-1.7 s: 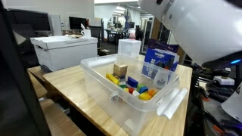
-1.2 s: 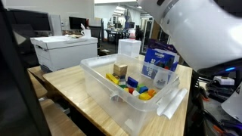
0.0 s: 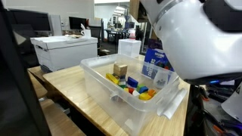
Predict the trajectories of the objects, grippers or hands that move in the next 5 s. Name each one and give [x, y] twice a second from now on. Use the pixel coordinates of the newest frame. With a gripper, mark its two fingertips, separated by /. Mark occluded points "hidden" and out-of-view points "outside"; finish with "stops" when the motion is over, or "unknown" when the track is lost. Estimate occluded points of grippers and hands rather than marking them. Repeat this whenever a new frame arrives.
cardboard box with shipping label: [144, 6] [139, 3] [137, 4] [134, 4] [130, 4] [128, 4] [128, 2] [128, 1] hidden hidden hidden

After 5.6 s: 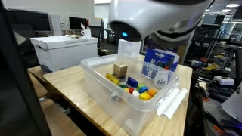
cardboard box with shipping label: hidden hidden [127, 1] hidden hidden hidden [130, 1] [136, 2] [142, 7] [147, 11] [149, 17]
gripper: outside outside outside outside outside outside outside outside outside outside outside/[142, 1]

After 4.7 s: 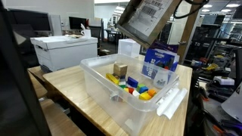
cardboard box with shipping label: [150, 14] [148, 19] [152, 24] [158, 33] [157, 41] [155, 48] [154, 52] stops
light green rectangular block: hidden hidden hidden hidden hidden hidden hidden [146, 41] [129, 90] stops
gripper: outside outside/[143, 4] outside/[147, 8] outside/[152, 18] [158, 4]/[157, 24] [158, 11]/[158, 30] [157, 12]/[155, 30] [159, 23]/[158, 31] [158, 24]/[154, 33] [161, 18]/[152, 28] [172, 11]/[159, 21]

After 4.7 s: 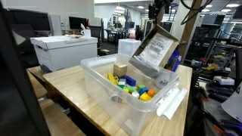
gripper: [166, 13]/[155, 23] [175, 14]/[161, 23] [173, 19]/[159, 26] [170, 23]/[157, 31] [162, 28]/[157, 31] [160, 30]/[158, 31] [165, 26]/[158, 30] [177, 22]/[164, 31] [181, 26]/[166, 36] [180, 28]/[164, 37] [179, 32]/[163, 40]

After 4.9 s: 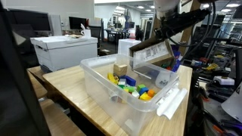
cardboard box with shipping label: [152, 56] [154, 55] [156, 54] [151, 51] [145, 47] [139, 36] [132, 24] [126, 10] [122, 2] hidden hidden
gripper: [179, 31]/[163, 40] [177, 35]/[166, 41] [172, 38]/[168, 40] [167, 36]/[165, 37] [160, 29]/[159, 30] [154, 17]/[152, 18] [151, 0]/[149, 2] outside outside outside outside

